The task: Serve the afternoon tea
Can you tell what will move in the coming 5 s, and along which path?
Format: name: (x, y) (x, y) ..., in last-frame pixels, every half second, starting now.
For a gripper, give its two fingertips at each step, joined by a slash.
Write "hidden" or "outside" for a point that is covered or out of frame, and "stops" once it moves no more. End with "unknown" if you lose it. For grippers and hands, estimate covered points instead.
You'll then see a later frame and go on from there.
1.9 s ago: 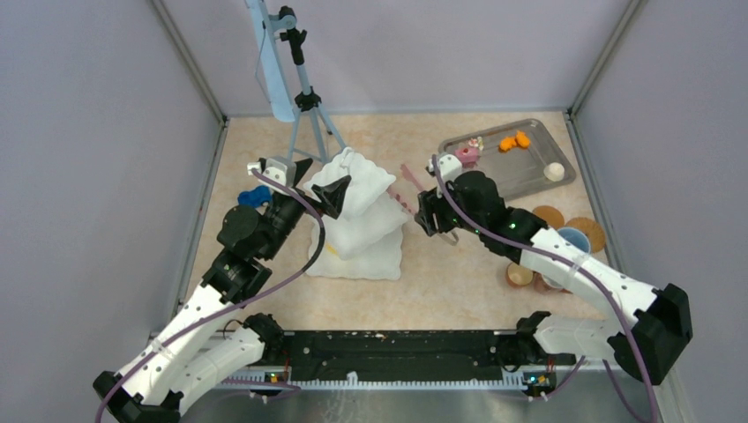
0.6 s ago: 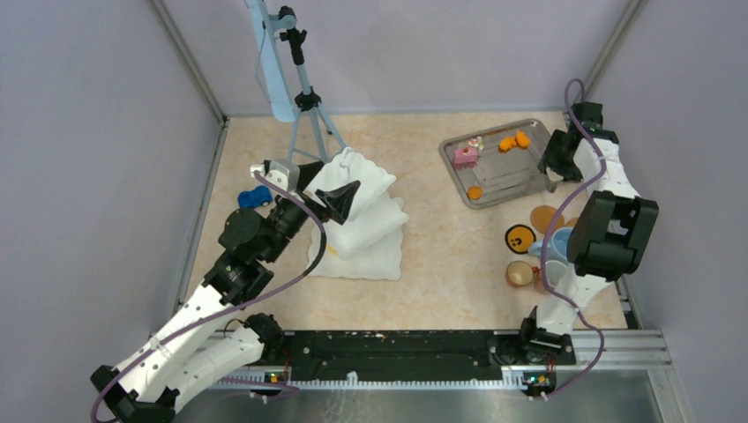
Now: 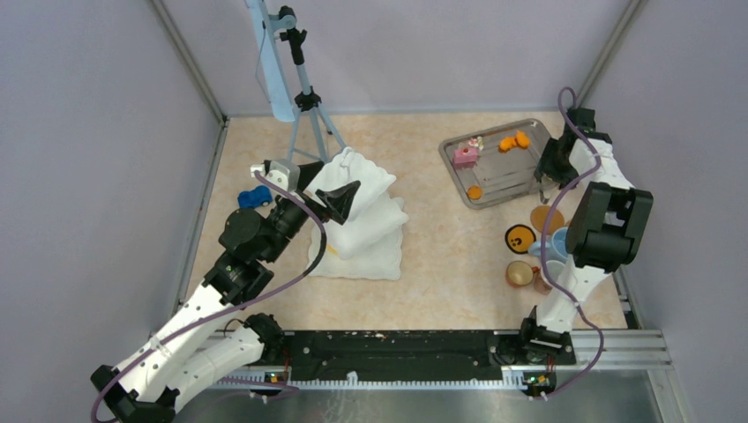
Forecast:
pink-tipped metal tongs: (552, 179) (551, 179) (547, 180) (532, 182) (463, 227) (415, 255) (382, 256) (375, 253) (391, 247) (466, 216) (479, 174)
round cream pastry: hidden hidden hidden hidden (448, 196) (387, 228) (353, 234) stops
robot's left gripper: (323, 163)/(358, 181) (324, 163)/(358, 181) (325, 163)/(359, 181) (324, 163)/(359, 180) (300, 159)/(339, 172) (299, 158)/(338, 170) (299, 158)/(339, 171) (300, 158)/(339, 171) (301, 158)/(340, 171) (304, 159)/(342, 172) (310, 160)/(348, 175)
robot's right gripper: (540, 181)/(559, 188) (541, 185)/(561, 191) (543, 188)/(554, 192) (514, 180)/(526, 182) (452, 244)/(463, 240) (407, 274)/(416, 266) (379, 268)/(389, 259) (373, 265)/(387, 252) (397, 263)/(412, 250) (476, 211)/(495, 212) (476, 171)/(494, 172)

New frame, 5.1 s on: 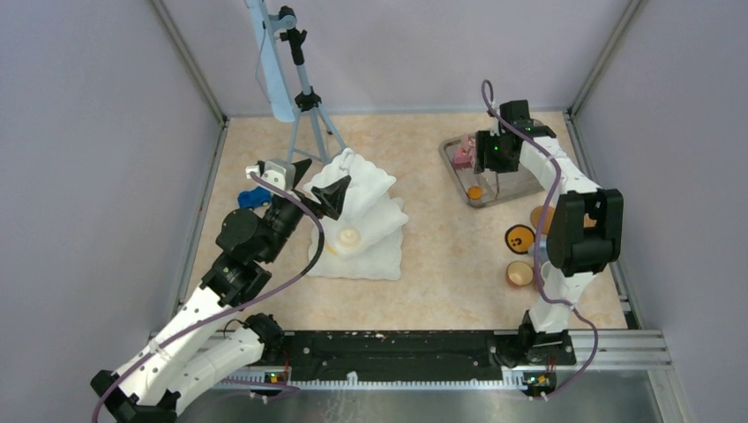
pink-tipped metal tongs: (482, 165) (482, 167) (479, 171) (481, 168) (480, 162) (435, 177) (409, 196) (430, 209) (444, 243) (414, 259) (402, 259)
pink rectangular cake: (466, 157) (466, 157) (466, 157) (470, 147) (470, 132) (412, 142) (378, 162) (405, 174) (425, 213) (390, 239) (381, 244)
robot's left gripper: (311, 160)/(348, 176) (314, 161)/(351, 177) (315, 161)/(351, 177) (316, 161)/(352, 177) (299, 159)/(338, 172) (271, 159)/(313, 164) (271, 159)/(312, 163) (274, 158)/(315, 164) (278, 158)/(319, 165) stops
robot's right gripper: (476, 171)/(495, 171) (474, 175)/(493, 174) (470, 182)/(489, 180) (468, 183)/(481, 181) (472, 166)/(486, 165) (417, 194)/(427, 186) (404, 210)/(415, 200) (446, 212)/(459, 203) (443, 257)/(456, 251) (410, 273)/(421, 265) (401, 267)/(418, 254)

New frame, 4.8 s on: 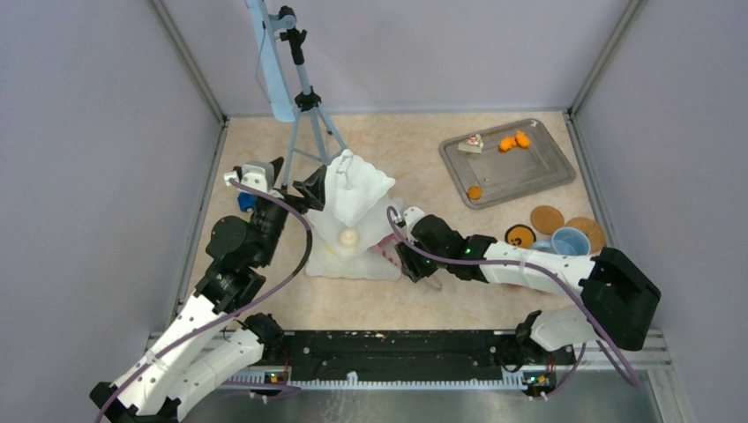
pink-tipped metal tongs: (404, 259) (399, 259) (398, 259) (398, 260) (399, 262) (398, 259) (413, 257) (426, 245) (465, 209) (491, 164) (487, 159)
robot's left gripper: (283, 158)/(324, 166) (283, 158)/(324, 166) (286, 159)/(326, 167) (289, 159)/(329, 167) (289, 159)/(329, 167) (289, 159)/(329, 167) (290, 159)/(330, 168) (290, 159)/(330, 168) (291, 159)/(330, 168) (295, 159)/(334, 169) (298, 159)/(337, 170)
robot's right gripper: (404, 269)/(416, 259) (405, 264)/(422, 251) (408, 274)/(431, 257) (406, 280)/(424, 264) (402, 276)/(416, 262) (404, 270)/(416, 258) (410, 268)/(424, 256) (415, 262)/(430, 251) (453, 235)/(471, 233) (491, 170)/(509, 173) (482, 168)/(499, 170)

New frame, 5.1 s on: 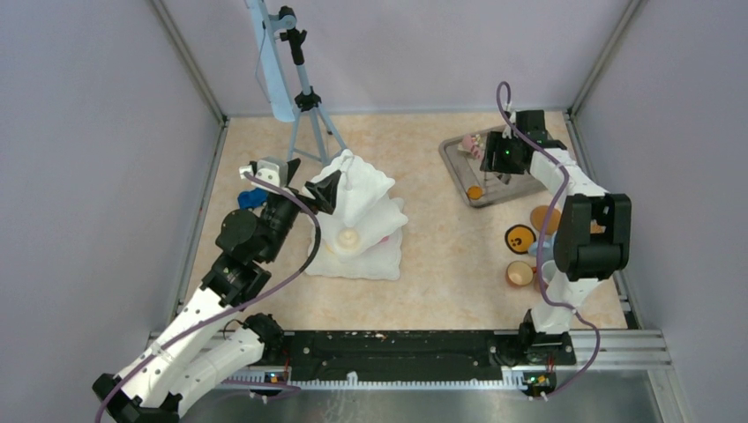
pink-tipped metal tongs: (485, 160) (482, 162) (471, 168) (470, 168) (472, 169) (472, 169) (476, 172) (482, 211) (431, 263) (405, 270) (392, 271)
triangular cake slice: (472, 145) (472, 145) (472, 145) (470, 146) (470, 146) (470, 146) (471, 150) (474, 182) (413, 236) (385, 246) (374, 251)
robot's right gripper: (482, 168)/(500, 170) (478, 167)/(497, 167) (473, 162)/(494, 161) (465, 172)/(489, 171) (467, 179)/(490, 177) (469, 175)/(485, 173) (477, 172)/(491, 171) (476, 218)/(491, 219) (430, 277)/(444, 272) (402, 281)/(415, 275) (390, 281)/(408, 270)

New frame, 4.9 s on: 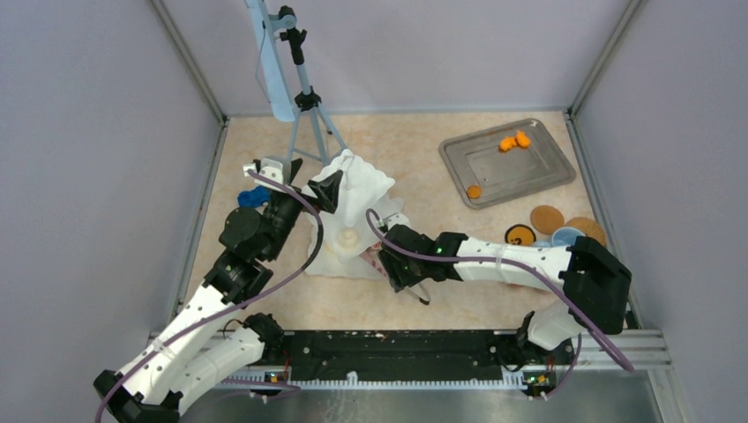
pink-tipped metal tongs: (393, 271) (392, 270) (419, 266) (469, 209) (483, 189) (482, 193) (483, 199) stops
robot's right gripper: (393, 282)/(409, 272) (389, 280)/(406, 269) (420, 279)/(438, 272) (478, 210)/(497, 211) (474, 198)/(493, 197) (474, 202)/(492, 202) (477, 208)/(494, 207) (479, 211)/(496, 210) stops

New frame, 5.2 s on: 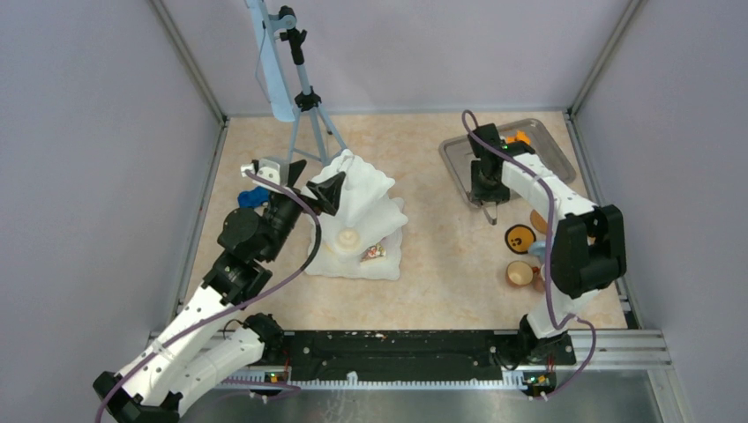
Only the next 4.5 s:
pink-tipped metal tongs: (484, 197) (494, 186) (485, 180) (424, 196) (404, 201) (402, 197) (410, 186) (462, 166) (513, 159) (506, 169)
robot's left gripper: (305, 161)/(342, 172) (282, 160)/(321, 164) (264, 164)/(305, 160) (261, 165)/(301, 160) (261, 165)/(301, 160) (261, 165)/(301, 160) (261, 165)/(301, 160) (266, 164)/(307, 161) stops
robot's right gripper: (482, 203)/(496, 203) (500, 201)/(512, 206) (490, 176)/(500, 179) (418, 213)/(428, 211) (400, 212)/(410, 210) (398, 209)/(410, 206) (397, 206)/(411, 203) (503, 149)/(520, 153) (500, 175)/(516, 181) (499, 171)/(514, 176)

